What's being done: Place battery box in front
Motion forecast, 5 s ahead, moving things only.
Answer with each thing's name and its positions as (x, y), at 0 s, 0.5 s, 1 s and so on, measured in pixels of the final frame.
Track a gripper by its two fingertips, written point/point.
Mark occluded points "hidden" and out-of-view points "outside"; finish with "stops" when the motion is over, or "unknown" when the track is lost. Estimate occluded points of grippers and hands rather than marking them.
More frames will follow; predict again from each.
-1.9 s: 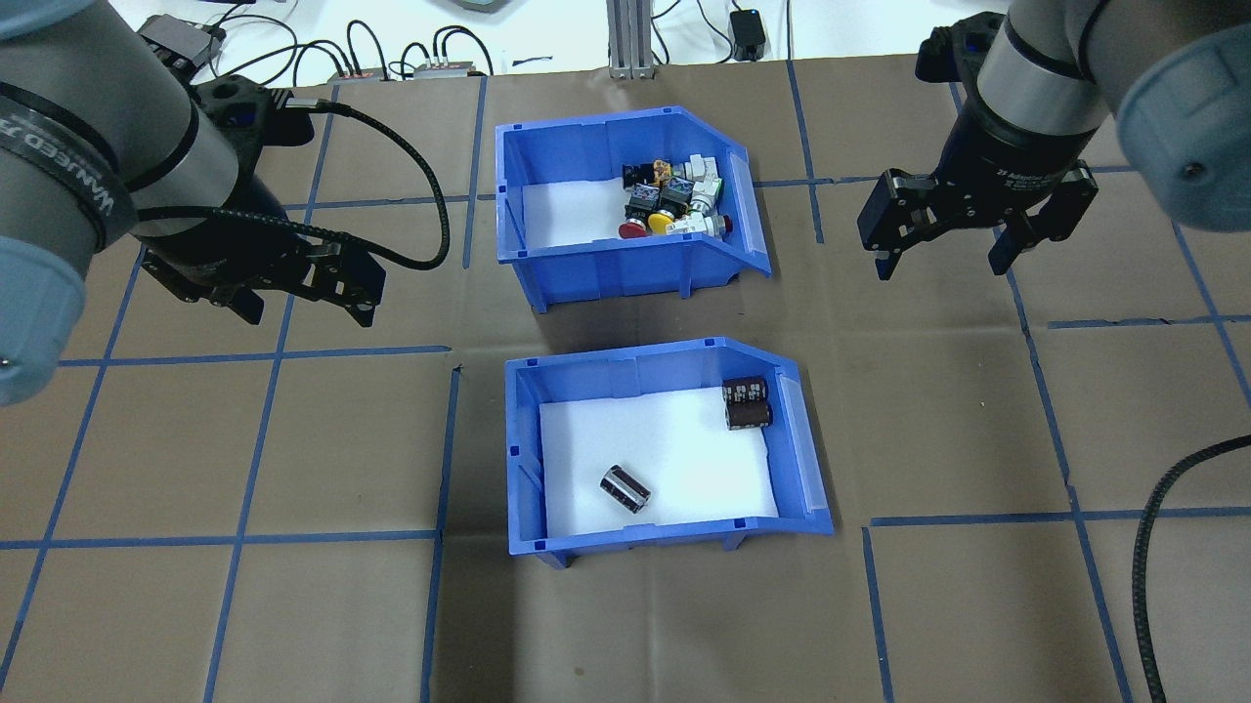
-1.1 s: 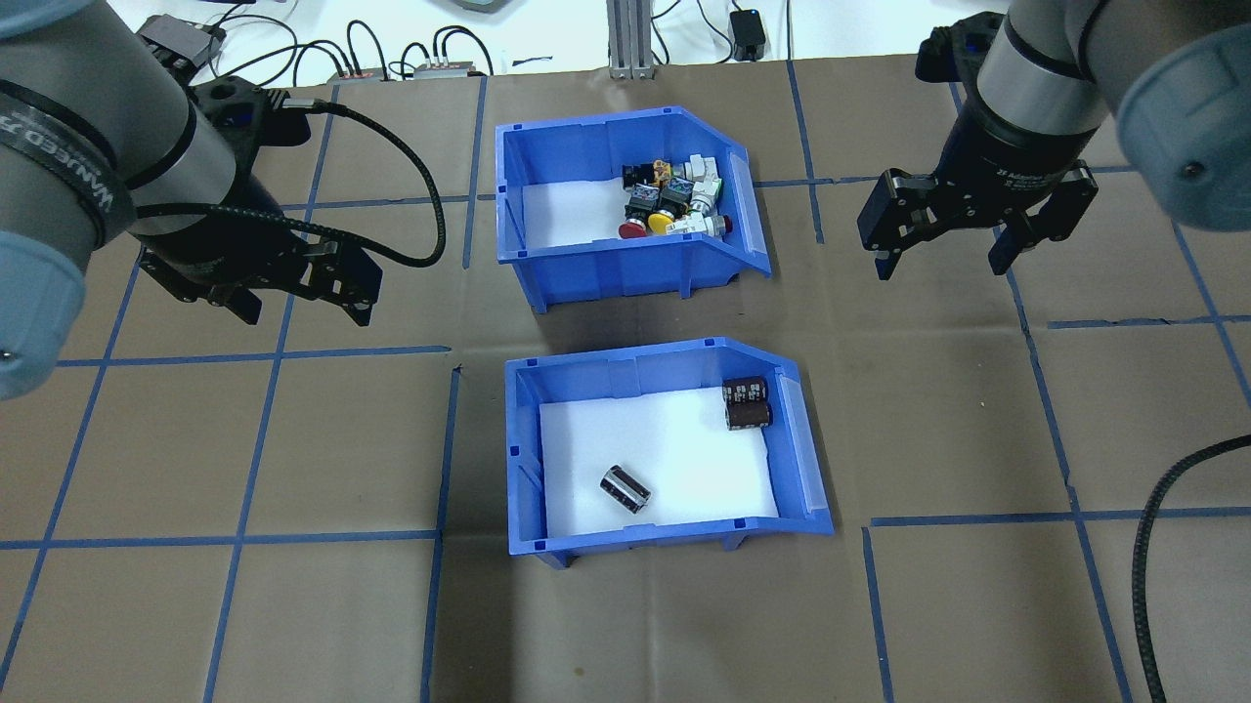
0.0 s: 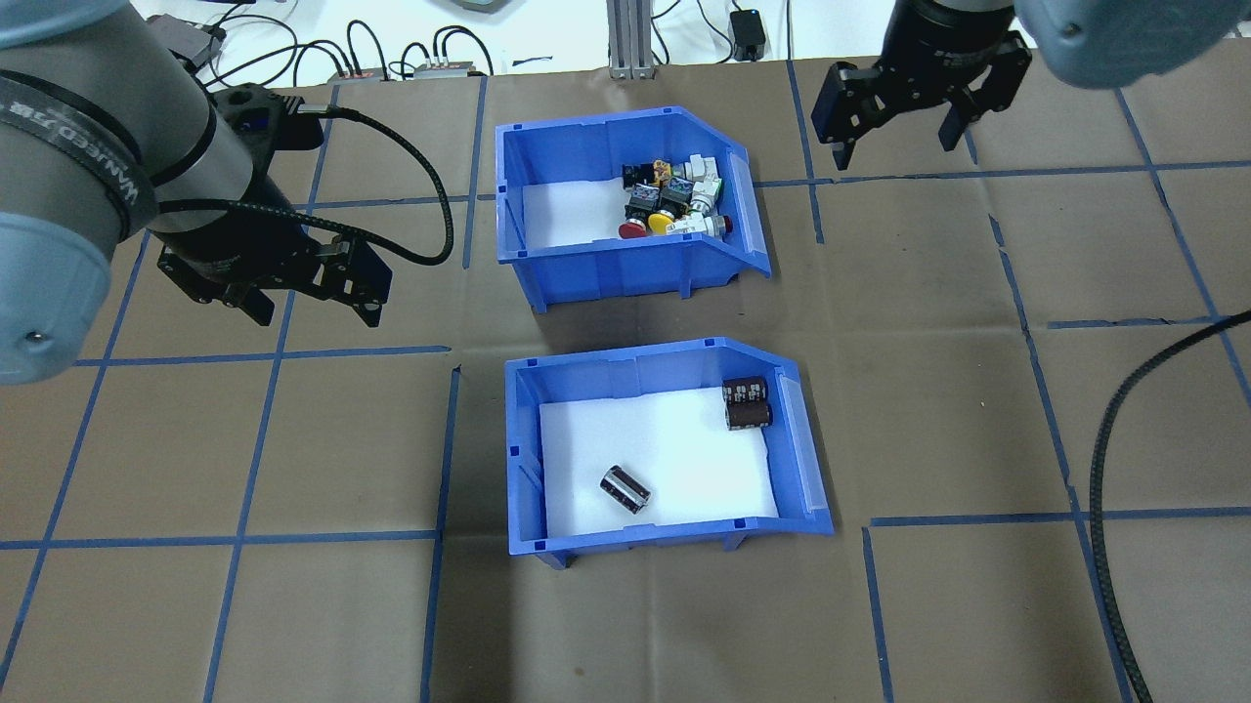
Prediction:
blue bin with colorful push buttons: (629, 207) (629, 207) (629, 207) (629, 207) (629, 207) (629, 207) (629, 207) (629, 207) (629, 207) (629, 194) (699, 137)
robot's left gripper: (272, 314)/(372, 316) (306, 273)/(397, 272) (318, 260)/(405, 259) (331, 327)/(420, 306) (384, 460)/(459, 398) (492, 559)/(528, 467) (552, 599)/(559, 499) (612, 566)/(607, 473) (640, 576)/(635, 493) (631, 540)/(630, 526) (628, 515)/(628, 515)
robot's right gripper: (843, 161)/(942, 143) (705, 130)/(786, 96) (635, 185)/(702, 132) (604, 231)/(649, 164) (587, 261)/(605, 192) (581, 269)/(584, 203) (591, 279)/(592, 217) (597, 277)/(597, 229) (604, 255)/(604, 255) (604, 241)/(604, 241) (655, 181)/(655, 181)

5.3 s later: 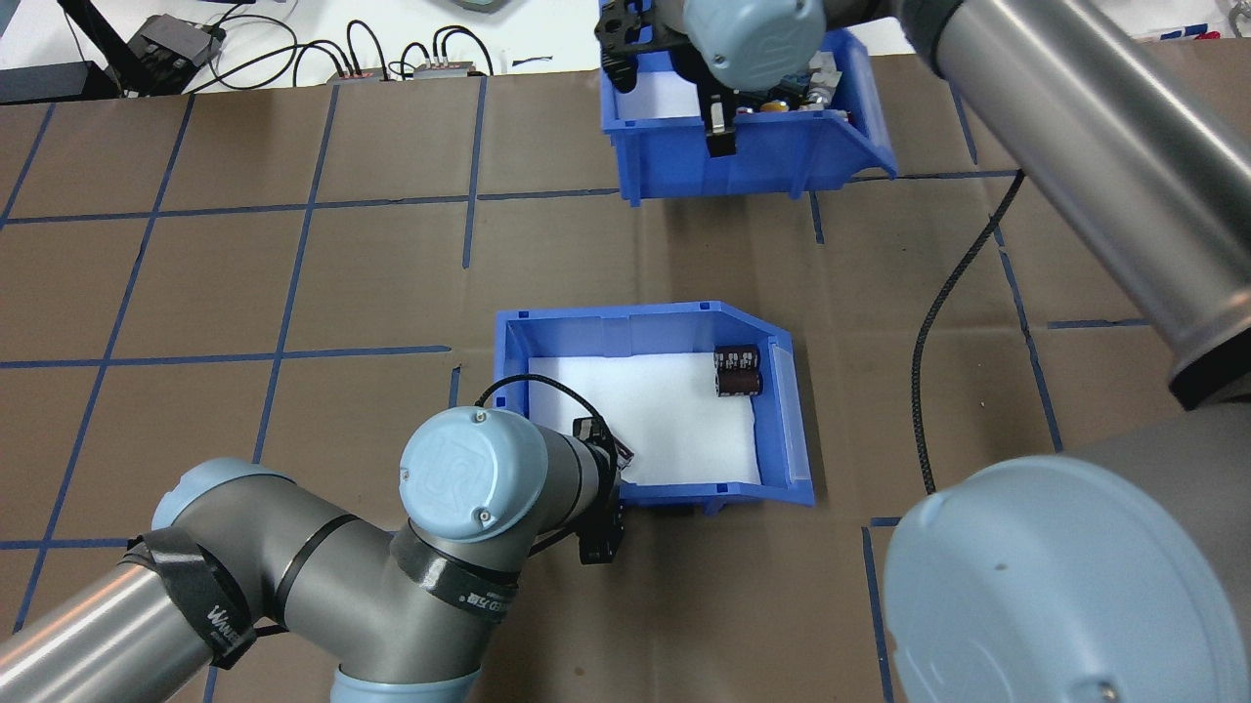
blue bin with black batteries: (651, 408) (592, 333) (530, 254) (575, 189) (635, 185) (638, 192) (632, 207) stops
blue bin with colorful push buttons: (745, 102) (870, 103) (982, 133) (1024, 222) (1030, 260) (1028, 270) (1018, 312) (988, 394) (919, 429) (856, 445) (780, 441)
robot's left gripper: (622, 495)/(622, 495) (566, 421)/(566, 421) (493, 325)/(493, 325) (548, 259)/(548, 259) (610, 256)/(609, 241) (597, 275)/(593, 205) (576, 264)/(578, 191) (482, 246)/(522, 175) (343, 221)/(423, 168) (214, 196)/(317, 182) (178, 220)/(289, 215)
robot's right gripper: (721, 141)/(721, 141) (882, 110)/(882, 110) (991, 181)/(991, 181) (1061, 294)/(1061, 294) (1067, 332)/(1067, 332) (1068, 336)/(1068, 336) (1061, 389)/(1061, 389) (1023, 481)/(1023, 481) (936, 520)/(936, 520) (857, 540)/(857, 540) (757, 534)/(757, 534)

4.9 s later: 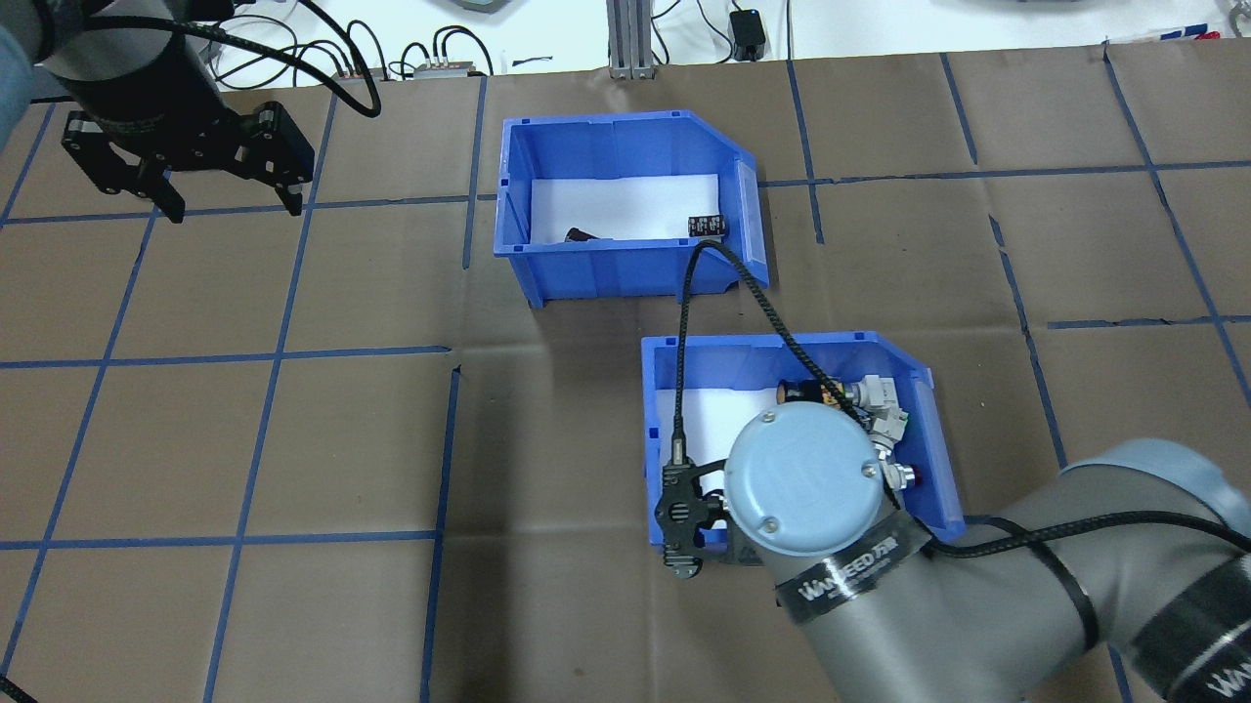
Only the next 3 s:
blue bin with colorful push buttons: (798, 441) (733, 441) (724, 443) stops
robot's left gripper: (183, 212)/(293, 206) (184, 241)/(295, 238) (195, 252)/(304, 249) (229, 255)/(333, 248) (231, 258)/(334, 252) (230, 257)/(334, 250) (214, 255)/(321, 250)
robot's right gripper: (785, 535)/(785, 535) (706, 530)/(706, 530) (701, 575)/(697, 485) (706, 555)/(703, 461) (788, 473)/(804, 375) (863, 337)/(928, 261) (862, 250)/(959, 217)

